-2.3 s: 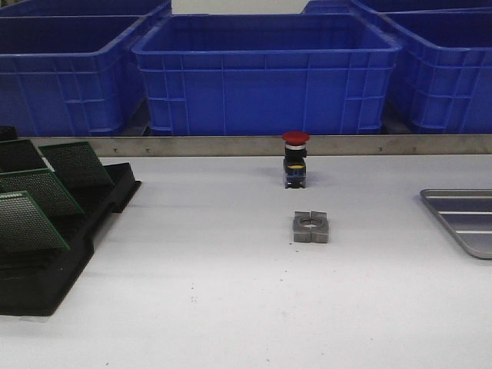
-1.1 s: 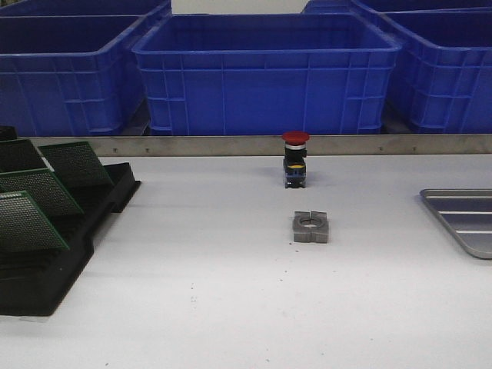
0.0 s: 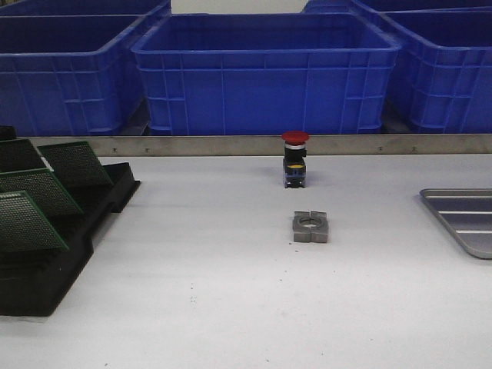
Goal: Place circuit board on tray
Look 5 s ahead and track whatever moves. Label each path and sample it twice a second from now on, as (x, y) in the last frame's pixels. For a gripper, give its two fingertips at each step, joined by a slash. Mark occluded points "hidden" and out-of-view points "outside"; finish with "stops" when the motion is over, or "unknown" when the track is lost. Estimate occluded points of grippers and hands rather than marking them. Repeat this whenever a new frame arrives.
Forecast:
green perforated circuit board: (15, 222) (16, 220) (19, 206) (74, 160) (205, 116) (248, 146) (251, 155) (251, 155) (251, 155) (248, 155) (261, 166)
robot's left gripper: (5, 156)/outside (38, 215)/(30, 236) (33, 225)/(32, 228) (67, 166)/(67, 166) (225, 115)/(225, 115) (267, 166)/(268, 166) (268, 165)/(268, 165) (268, 165)/(268, 165) (268, 165)/(268, 165) (265, 169)/(266, 170) (265, 150)/(272, 179)
robot's right gripper: outside outside outside outside outside outside outside (434, 188)/(457, 183) (256, 191)/(285, 178) (249, 207)/(254, 204) (249, 214)/(250, 215)

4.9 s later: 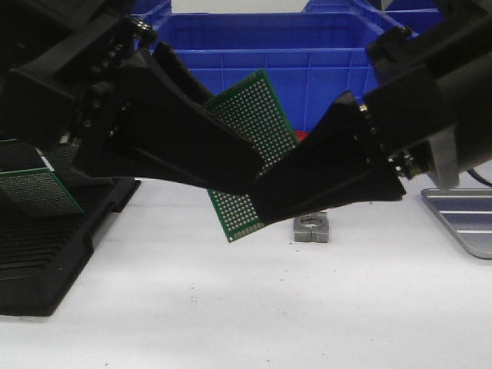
green perforated circuit board: (246, 155) (319, 208) hidden (489, 188) (482, 209) (478, 222) stops
green perforated circuit board: (35, 194) (35, 194) (35, 194) (35, 194) (35, 194) (35, 194) (35, 194) (34, 188) (59, 162) (143, 128) (233, 115)
robot's left gripper: (265, 151)/(272, 178) (260, 148)/(270, 177) (265, 137)/(279, 160) (265, 136)/(280, 158) (265, 136)/(280, 158) (158, 112)/(162, 139) (67, 146)/(70, 182) (69, 196)/(70, 209) (79, 165)/(79, 165) (166, 115)/(166, 116) (272, 112)/(272, 113)
robot's right gripper: (245, 203)/(246, 203) (323, 248)/(324, 249) outside outside outside outside outside outside (482, 133)/outside (396, 113)/(418, 105) (302, 139)/(313, 122)

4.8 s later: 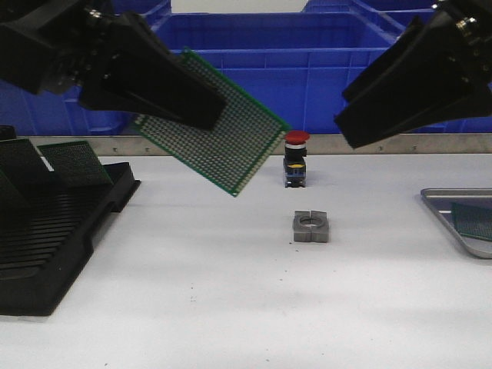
green perforated circuit board: (211, 123) (254, 108) (254, 108) (286, 166) (361, 173) (454, 170) hidden hidden hidden hidden hidden
robot's left gripper: (237, 118)/(237, 118) (284, 101)/(284, 101) (286, 101)/(286, 101) (280, 95)/(290, 108) (277, 95)/(289, 109) (277, 95)/(289, 109) (277, 95)/(289, 109) (277, 95)/(289, 108) (196, 44)/(196, 44) outside outside
robot's right gripper: (335, 128)/(348, 115) (279, 160)/(287, 142) (282, 161)/(282, 160) (314, 209)/(314, 209) (388, 218)/(388, 218) outside outside outside outside outside outside

